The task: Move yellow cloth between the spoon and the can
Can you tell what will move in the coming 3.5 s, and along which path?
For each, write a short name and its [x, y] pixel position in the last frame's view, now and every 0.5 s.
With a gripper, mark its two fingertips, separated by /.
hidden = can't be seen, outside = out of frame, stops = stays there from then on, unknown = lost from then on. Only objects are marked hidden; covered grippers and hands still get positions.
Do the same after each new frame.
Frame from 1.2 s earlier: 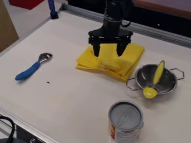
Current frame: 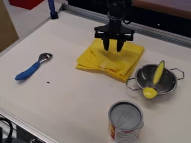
yellow cloth: [110, 59] [110, 59] [97, 71] [85, 83] [76, 95] [71, 101] [70, 102] [70, 102]
black robot gripper: [107, 50]/[118, 52] [110, 58]/[114, 59] [97, 72]/[100, 72] [85, 84]/[88, 85] [75, 95]/[79, 96] [66, 93]/[76, 94] [58, 81]/[76, 84] [47, 69]/[73, 70]

